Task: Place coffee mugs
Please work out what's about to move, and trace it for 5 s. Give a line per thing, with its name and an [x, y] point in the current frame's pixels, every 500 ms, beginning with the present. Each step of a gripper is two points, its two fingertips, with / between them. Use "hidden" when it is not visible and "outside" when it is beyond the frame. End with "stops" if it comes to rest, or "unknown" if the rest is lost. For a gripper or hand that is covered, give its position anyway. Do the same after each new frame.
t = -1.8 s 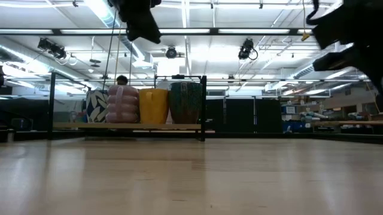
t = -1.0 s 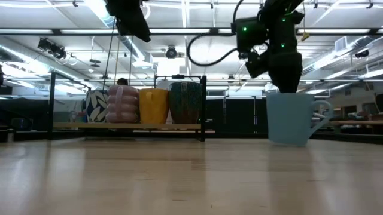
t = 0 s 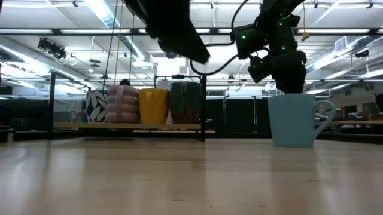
light blue mug: [295, 120] [295, 120] [295, 120] [293, 120] [286, 120] [284, 120] [283, 120] [281, 120] [278, 120] stops
robot's left gripper: [205, 60]/[206, 57] [233, 97]/[236, 97] [258, 112]/[264, 112] [259, 115]/[265, 114] [256, 112]/[261, 111] [249, 124]/[254, 124] [281, 112]/[288, 109] [284, 105]/[292, 102] [278, 111]/[286, 109] [280, 107]/[287, 104] [283, 110]/[289, 106]
robot's right gripper: [297, 108]/[296, 110] [282, 81]/[281, 86] [309, 88]/[311, 91] [314, 109]/[316, 110] [308, 109]/[310, 112] [314, 109]/[314, 113] [310, 103]/[309, 106] [306, 101]/[305, 105] [302, 99]/[302, 104] [299, 99]/[301, 104] [298, 98]/[300, 103]

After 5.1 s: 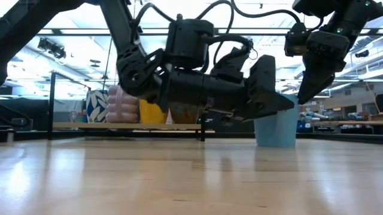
light blue mug: [276, 120] [273, 119] [250, 116] [178, 88] [132, 82] [92, 79] [75, 86] [74, 86] [84, 73] [125, 23] [118, 22]
robot's left gripper: [287, 108]/[292, 105] [296, 109]/[298, 108] [275, 101]/[277, 100] [193, 66]/[194, 64] [140, 61]/[141, 60] [110, 72]/[111, 72] [98, 81]/[99, 81] [96, 83]/[97, 83] [100, 82]/[101, 82] outside [124, 6]/[124, 5]
robot's right gripper: [298, 98]/[300, 103] [302, 93]/[302, 99] [304, 76]/[303, 82] [292, 68]/[291, 75] [286, 72]/[285, 78] [285, 73]/[283, 78] [284, 71]/[282, 77] [283, 69]/[281, 76] stops

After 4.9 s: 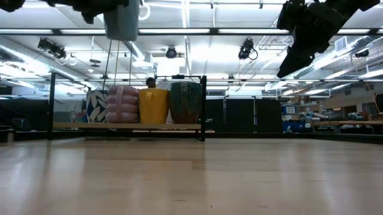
light blue mug: [121, 17] [104, 43] [96, 68] [90, 80] [87, 88] [88, 91] [86, 94] [84, 97] [83, 99] [82, 102] [82, 104]
robot's left gripper: outside [111, 27]/[111, 26] [105, 54]/[105, 53] [101, 73]/[101, 73] [101, 81]/[101, 80] [104, 78]/[104, 78] [102, 83]/[103, 82] [99, 86]/[100, 86] [101, 92]/[102, 91] [100, 92]/[101, 92] [100, 98]/[102, 97]

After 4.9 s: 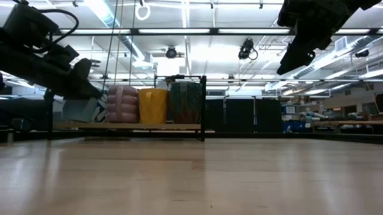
robot's left gripper: [99, 97]/[101, 96] [100, 99]/[102, 98] [98, 98]/[103, 98] [100, 96]/[105, 95] [93, 90]/[98, 88] [96, 71]/[102, 67] [96, 73]/[103, 71] [95, 88]/[103, 88] [96, 93]/[101, 93] [95, 93]/[98, 93] [90, 94]/[91, 94]

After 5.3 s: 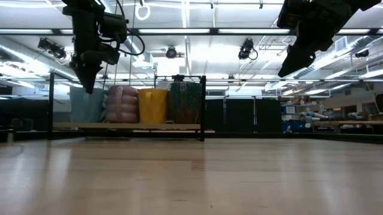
robot's left gripper: [89, 94]/[90, 94] [85, 94]/[85, 94] [84, 94]/[83, 94] [91, 86]/[91, 86] [107, 67]/[107, 65] [122, 37]/[121, 34] [118, 48]/[116, 46] [111, 53]/[109, 50] [109, 58]/[108, 57] stops
robot's right gripper: [283, 67]/[279, 76] [283, 67]/[279, 76] [282, 66]/[278, 75] [282, 66]/[278, 75] [282, 68]/[278, 75] [281, 53]/[276, 61] [283, 33]/[282, 43] [294, 30]/[292, 42] [292, 39]/[294, 51] stops

